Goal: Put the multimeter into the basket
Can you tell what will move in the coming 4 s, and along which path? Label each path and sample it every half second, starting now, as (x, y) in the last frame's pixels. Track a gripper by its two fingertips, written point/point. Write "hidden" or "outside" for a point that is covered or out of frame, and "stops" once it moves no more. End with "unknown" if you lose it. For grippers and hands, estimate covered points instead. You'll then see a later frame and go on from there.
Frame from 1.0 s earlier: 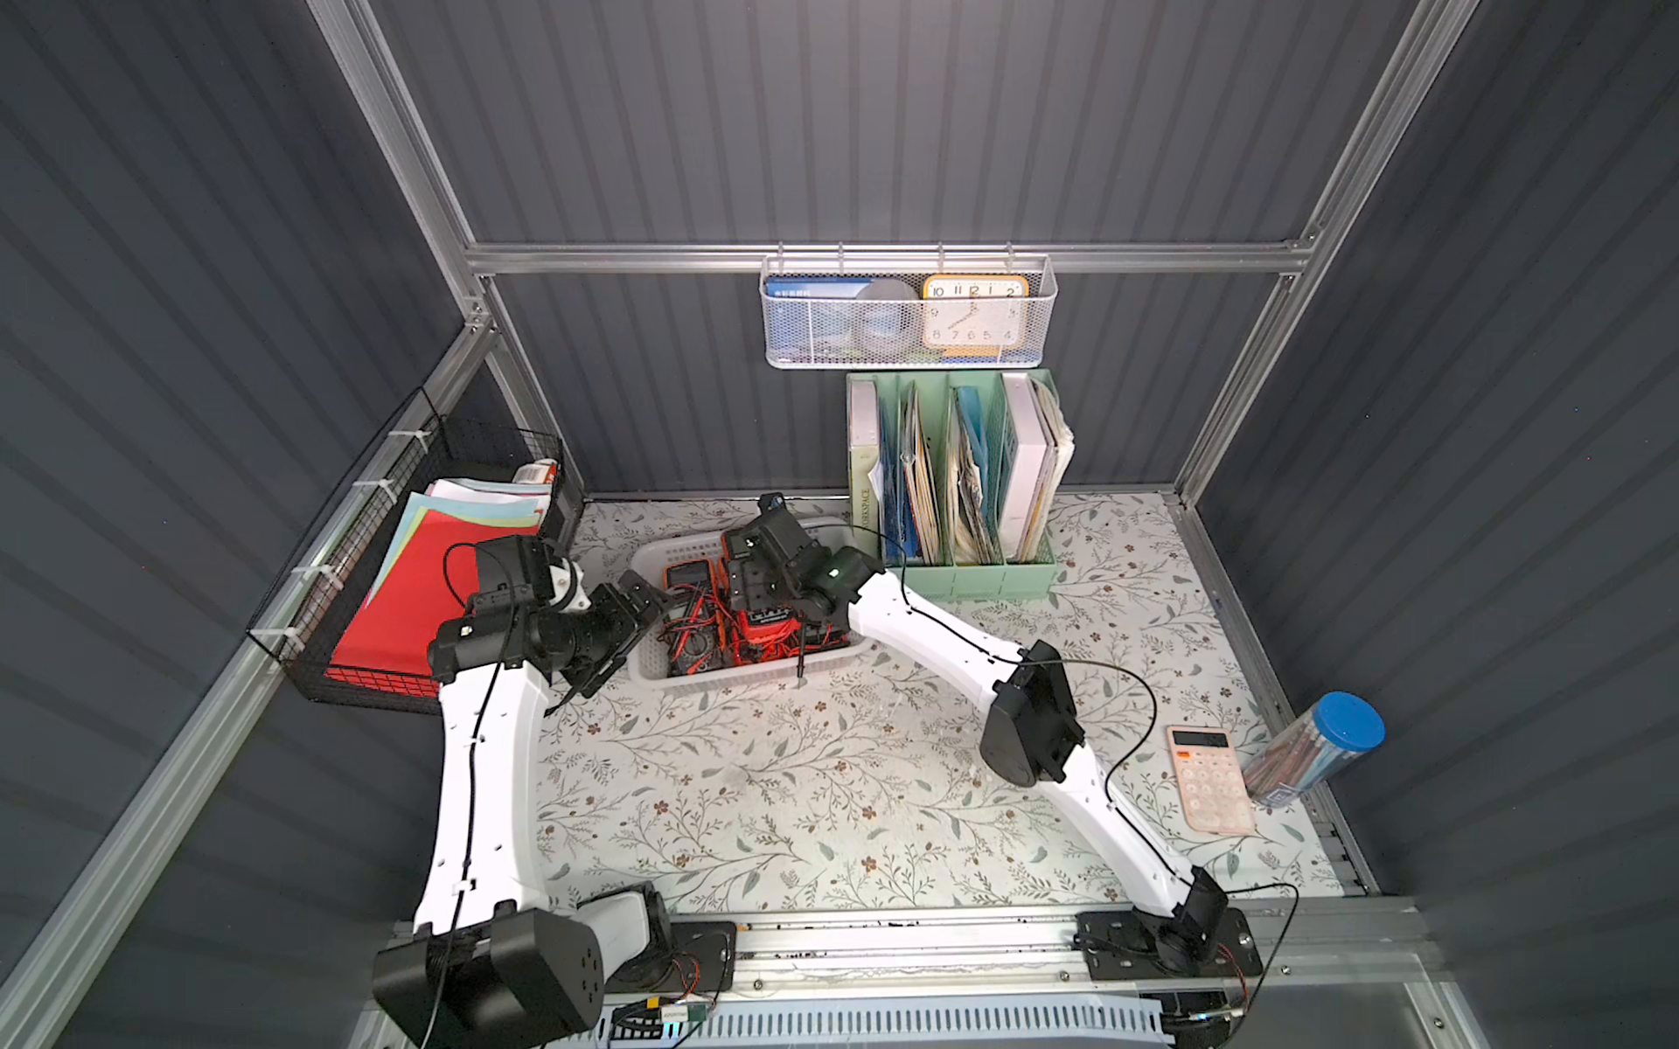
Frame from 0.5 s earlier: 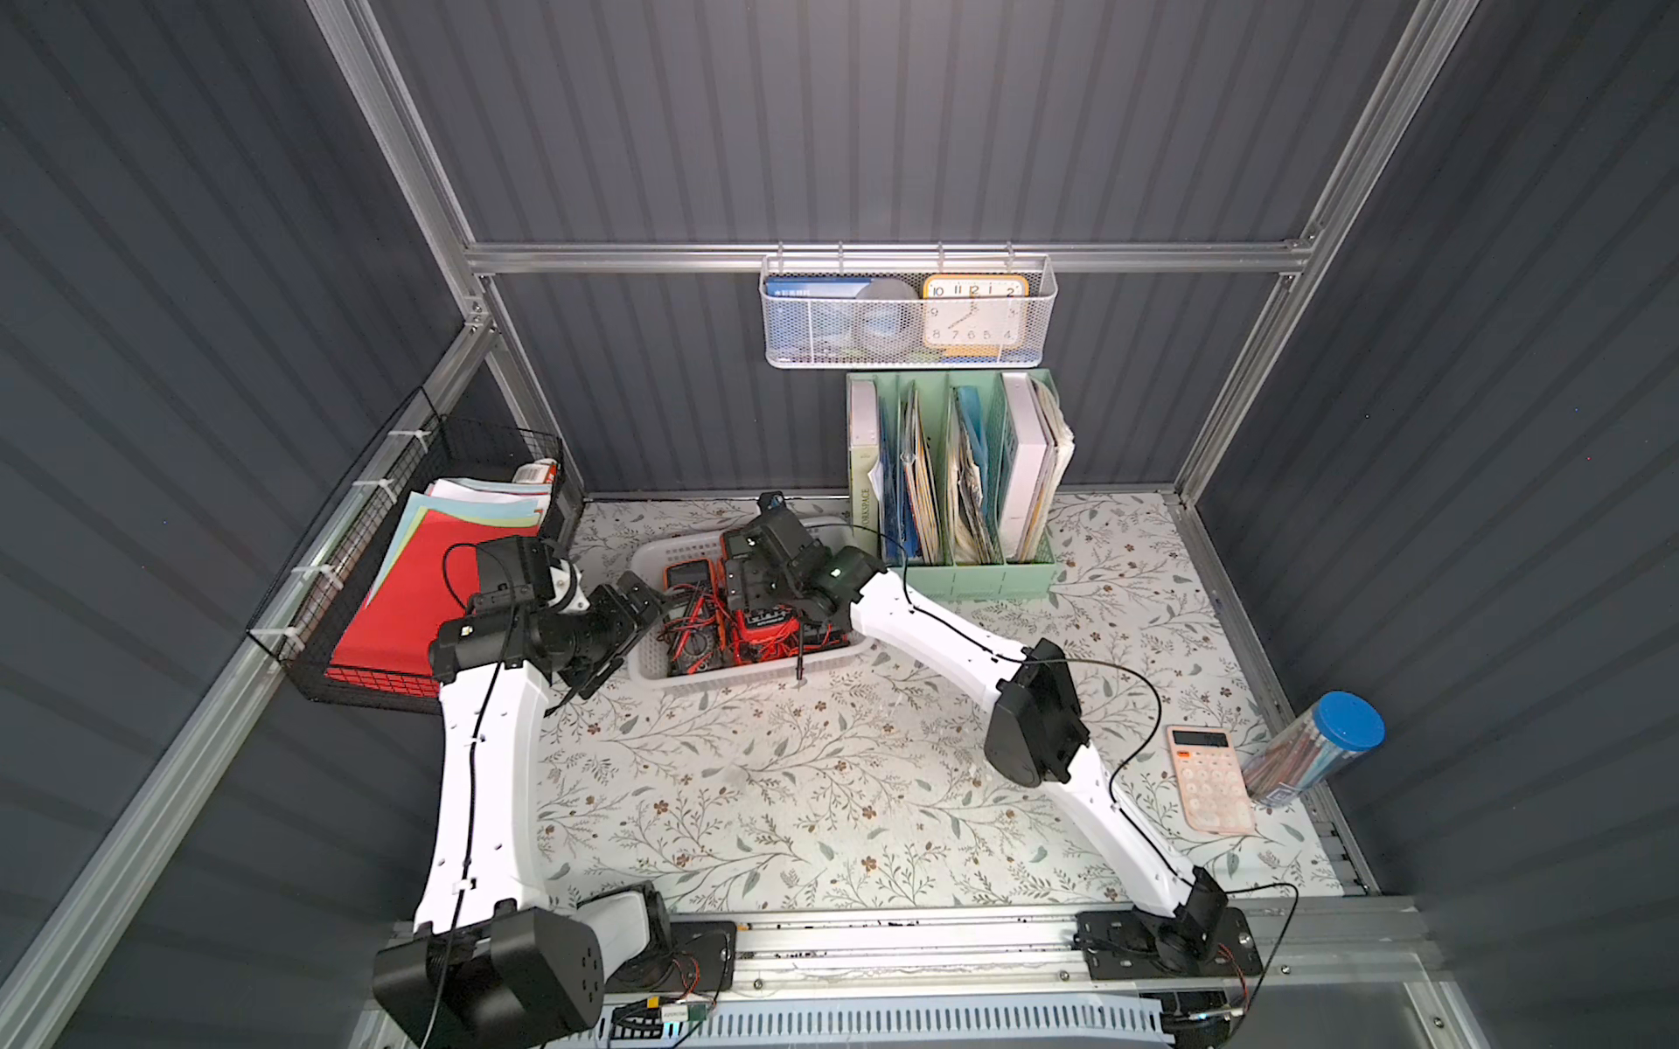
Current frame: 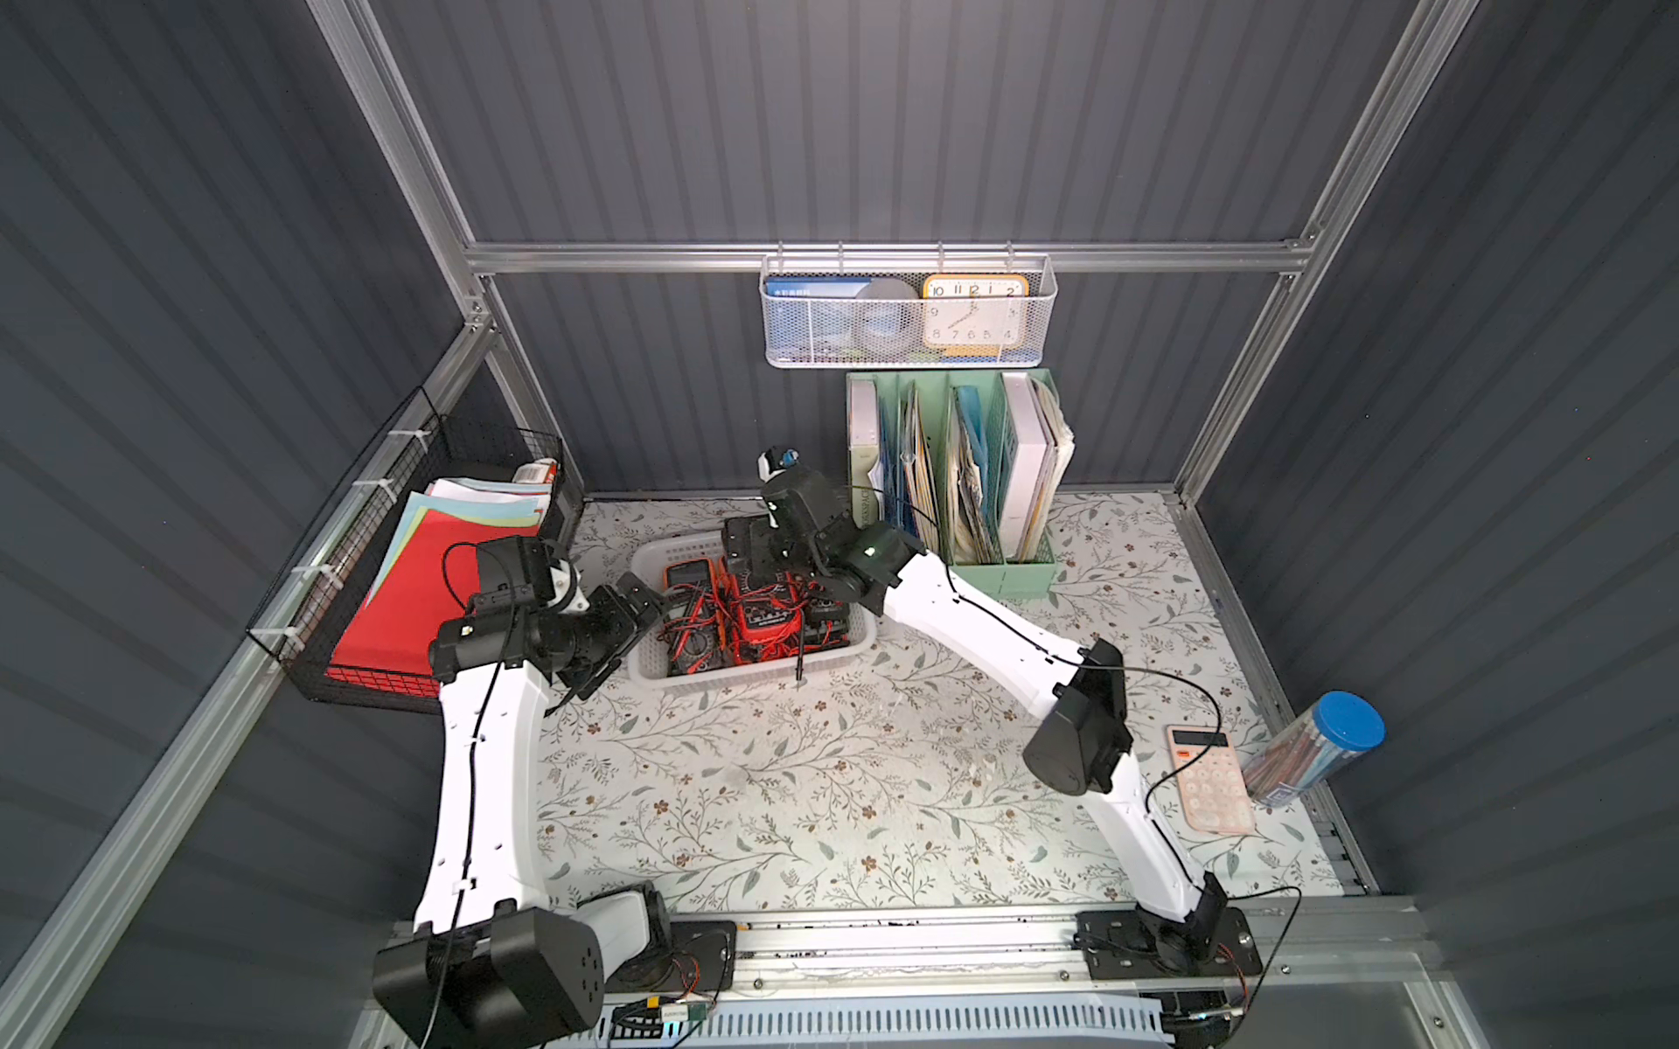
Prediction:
robot's left gripper: (620, 657)/(667, 606) (669, 630)/(728, 598) (693, 628)/(760, 624) (699, 637)/(763, 648) (692, 612)/(756, 615) (668, 609)/(731, 608) stops
robot's right gripper: (721, 536)/(783, 524) (828, 543)/(894, 527) (1058, 576)/(1126, 586) (1101, 622)/(1169, 643) (1089, 641)/(1154, 654) (1091, 634)/(1154, 646) (1093, 621)/(1156, 633) stops

